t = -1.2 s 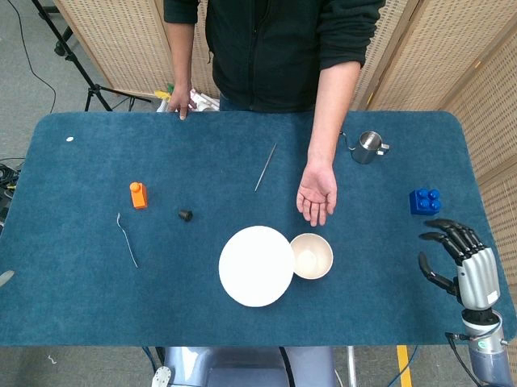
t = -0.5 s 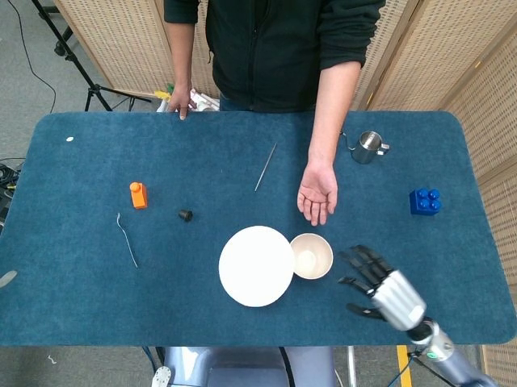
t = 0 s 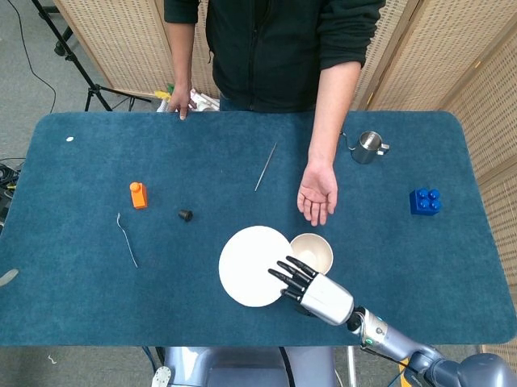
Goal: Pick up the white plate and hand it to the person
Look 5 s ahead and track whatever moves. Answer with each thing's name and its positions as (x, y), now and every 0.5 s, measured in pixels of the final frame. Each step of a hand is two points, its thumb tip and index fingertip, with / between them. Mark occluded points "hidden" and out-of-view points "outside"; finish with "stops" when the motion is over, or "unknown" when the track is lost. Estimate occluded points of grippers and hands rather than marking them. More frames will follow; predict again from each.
white round plate: (256, 266) (256, 266) (256, 266) (256, 267) (254, 267) (247, 258) (245, 225) (278, 187) (309, 186) (321, 189) (320, 191)
right robot hand: (296, 307)/(281, 292) (284, 297)/(272, 287) (278, 294)/(267, 286) (273, 292)/(262, 285) (268, 288)/(257, 282) (259, 272)/(249, 267) (254, 240)/(249, 235) (292, 205)/(290, 196) (334, 209)/(332, 197) (361, 223)/(365, 201) (387, 241)/(404, 199)

